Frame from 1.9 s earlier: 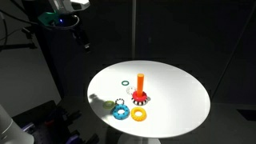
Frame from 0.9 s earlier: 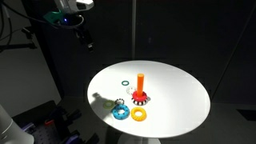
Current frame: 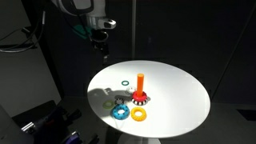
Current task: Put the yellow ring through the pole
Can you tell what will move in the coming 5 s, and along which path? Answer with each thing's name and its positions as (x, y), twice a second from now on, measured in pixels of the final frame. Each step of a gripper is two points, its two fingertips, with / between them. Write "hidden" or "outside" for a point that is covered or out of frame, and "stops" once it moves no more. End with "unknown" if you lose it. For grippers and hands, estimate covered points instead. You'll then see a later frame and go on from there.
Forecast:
gripper: (104, 61)/(98, 56) (108, 68)/(101, 62) (108, 69)/(101, 63) (108, 77)/(101, 72) (112, 85)/(104, 80) (112, 90)/(105, 84) (111, 93)/(104, 87) (111, 101)/(104, 95) (114, 104)/(107, 98) (115, 105)/(107, 98) (114, 107)/(106, 100)

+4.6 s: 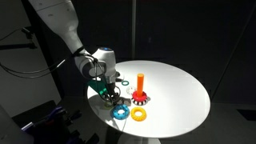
yellow-green ring: (108, 105) (108, 105) (108, 106) (109, 103) (113, 96) (118, 89) (125, 83) (131, 76) (135, 74) (140, 73) (141, 74)
gripper: (115, 105)/(107, 98) (114, 107)/(107, 100) (115, 106)/(109, 101) (115, 105)/(109, 100) (119, 99)/(113, 94) (125, 91)/(118, 87) (131, 85)/(126, 80) (137, 78)/(132, 73) (142, 74)/(137, 70) (146, 75)/(141, 71) (148, 78)/(143, 73)

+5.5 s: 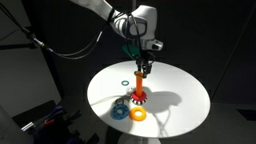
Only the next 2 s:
yellow-green ring: (139, 74) (139, 77) (140, 79) (139, 89) (139, 94)
gripper: (145, 78)/(140, 73) (144, 79)/(139, 73) (147, 81)/(141, 77) (145, 83)/(137, 77) (138, 85)/(130, 78)

